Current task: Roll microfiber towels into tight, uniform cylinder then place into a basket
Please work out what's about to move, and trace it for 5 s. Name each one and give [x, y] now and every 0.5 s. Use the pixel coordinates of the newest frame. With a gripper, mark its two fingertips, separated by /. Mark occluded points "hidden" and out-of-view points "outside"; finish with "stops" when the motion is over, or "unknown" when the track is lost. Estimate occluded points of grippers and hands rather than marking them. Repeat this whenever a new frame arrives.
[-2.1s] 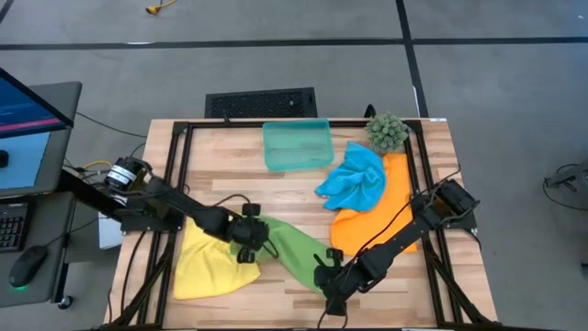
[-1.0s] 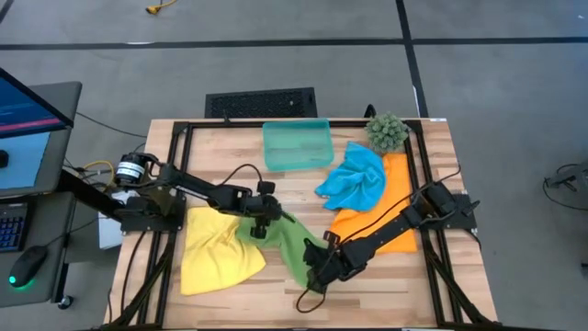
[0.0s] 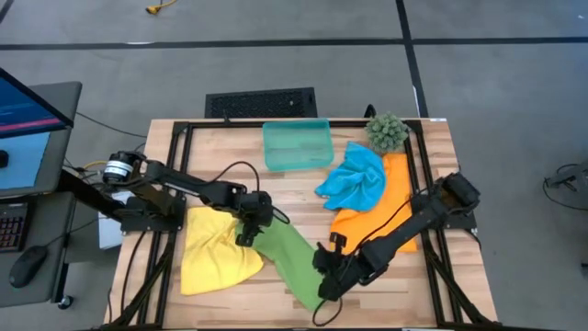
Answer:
green microfiber towel: [286, 255] [294, 251] [301, 248] [300, 237] stops
yellow microfiber towel: [220, 250] [220, 249] [220, 248] [220, 248] [220, 248] [221, 248] [222, 239] [221, 218] stops
robot's left gripper: [266, 224]/[264, 232] [273, 215]/[272, 222] [290, 202]/[289, 209] [290, 196]/[289, 204] [273, 223]/[270, 230] [251, 236]/[250, 244] [238, 218]/[239, 225] [228, 190]/[230, 196] [250, 195]/[253, 203] [246, 199]/[250, 205] [247, 201]/[251, 207]
robot's right gripper: [315, 263]/[315, 263] [335, 223]/[335, 222] [336, 221]/[336, 220] [335, 221]/[335, 220] [335, 224]/[336, 224] [335, 224]/[335, 223] [333, 217]/[333, 216] stops

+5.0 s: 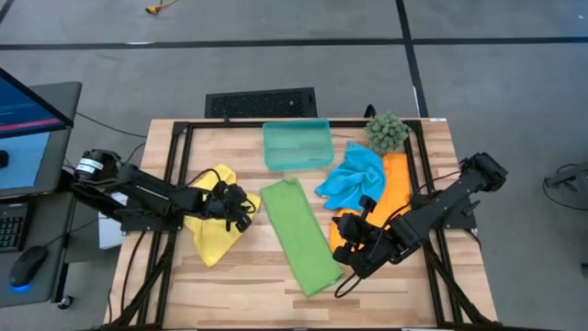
robot's left gripper: [247, 201]/[251, 207] [248, 200]/[252, 205] [254, 195]/[258, 201] [249, 207]/[253, 212] [221, 201]/[226, 207] [212, 203]/[216, 209] [234, 206]/[238, 213] [261, 233]/[264, 241] [275, 235]/[276, 243] [291, 250]/[290, 258] [293, 273]/[291, 282]
robot's right gripper: [332, 219]/[333, 219] [332, 219]/[332, 219] [332, 219]/[332, 218] [332, 218]/[333, 218] [332, 219]/[333, 218] [332, 219]/[333, 218] [335, 226]/[335, 225] [339, 241]/[339, 240] [331, 252]/[331, 252] [326, 263]/[326, 262] [333, 289]/[333, 288]

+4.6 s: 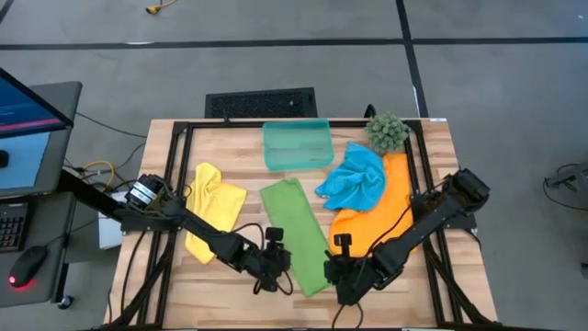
robot's left gripper: [292, 254]/[291, 263] [292, 275]/[290, 284] [287, 278]/[283, 289] [286, 276]/[281, 289] [282, 267]/[278, 279] [282, 266]/[278, 278] [276, 254]/[274, 266] [269, 254]/[267, 265] [267, 263]/[266, 275] [278, 257]/[278, 269] [281, 250]/[282, 263]
robot's right gripper: [326, 266]/[326, 265] [332, 291]/[332, 289] [335, 296]/[332, 284] [335, 287]/[334, 277] [333, 279]/[332, 270] [330, 275]/[330, 275] [330, 283]/[330, 282] [325, 286]/[325, 286] [308, 282]/[308, 282] [309, 287]/[309, 286] [309, 280]/[309, 279]

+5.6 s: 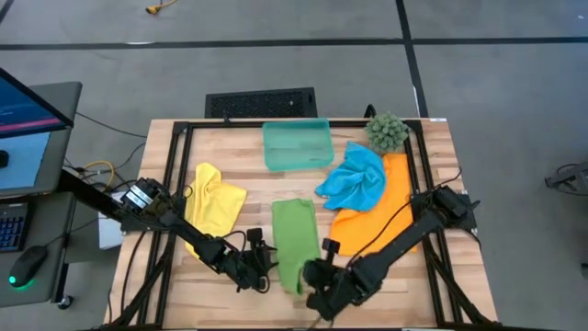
green microfiber towel: [297, 246] [293, 238] [291, 235] stops
robot's left gripper: [277, 251]/[278, 263] [276, 255]/[276, 268] [273, 258]/[273, 271] [260, 253]/[261, 266] [259, 247]/[260, 260] [258, 249]/[260, 262] [253, 248]/[254, 260] [253, 247]/[255, 260] [253, 247]/[254, 260] [253, 247]/[254, 260] [255, 240]/[259, 252]
robot's right gripper: [304, 265]/[305, 265] [302, 224]/[302, 224] [294, 215]/[294, 215] [288, 210]/[288, 209] [288, 209]/[289, 206] [284, 205]/[291, 197] [301, 239]/[302, 230] [299, 231]/[300, 228] [294, 228]/[294, 227] [278, 217]/[278, 216] [272, 213]/[273, 212]

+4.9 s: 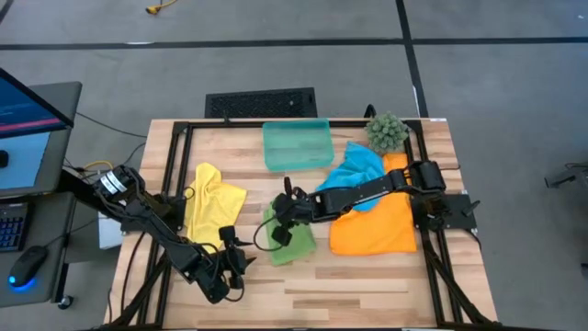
robot's left gripper: [254, 244]/[257, 256] [260, 225]/[266, 235] [267, 223]/[274, 233] [280, 217]/[285, 228] [277, 215]/[283, 225] [272, 208]/[279, 217] [266, 213]/[273, 223] [270, 212]/[277, 222] [268, 211]/[275, 221] [255, 214]/[262, 223] [255, 216]/[262, 226]
robot's right gripper: [274, 215]/[274, 214] [277, 211]/[278, 210] [323, 210]/[324, 209] [329, 197]/[329, 196] [327, 196]/[328, 195] stops

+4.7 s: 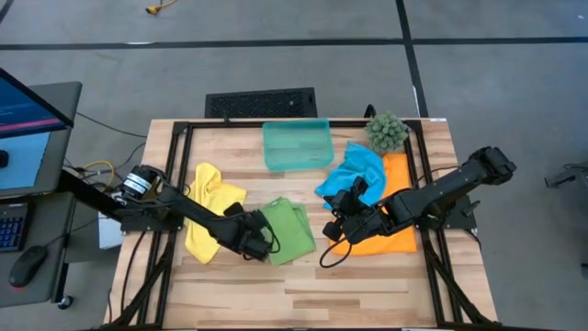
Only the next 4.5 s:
robot's left gripper: [252, 221]/[259, 230] [255, 215]/[261, 225] [234, 217]/[242, 225] [238, 213]/[245, 219] [243, 221]/[250, 228] [249, 225]/[257, 231] [254, 216]/[262, 221] [257, 215]/[264, 220] [261, 219]/[261, 219] [267, 227]/[267, 227]
robot's right gripper: [323, 198]/[324, 197] [323, 198]/[324, 197] [322, 200]/[323, 199] [322, 200]/[323, 199] [322, 200]/[323, 199] [322, 200]/[323, 199] [322, 200]/[323, 199] [322, 200]/[323, 199] [320, 197]/[321, 195] [306, 203]/[309, 195]

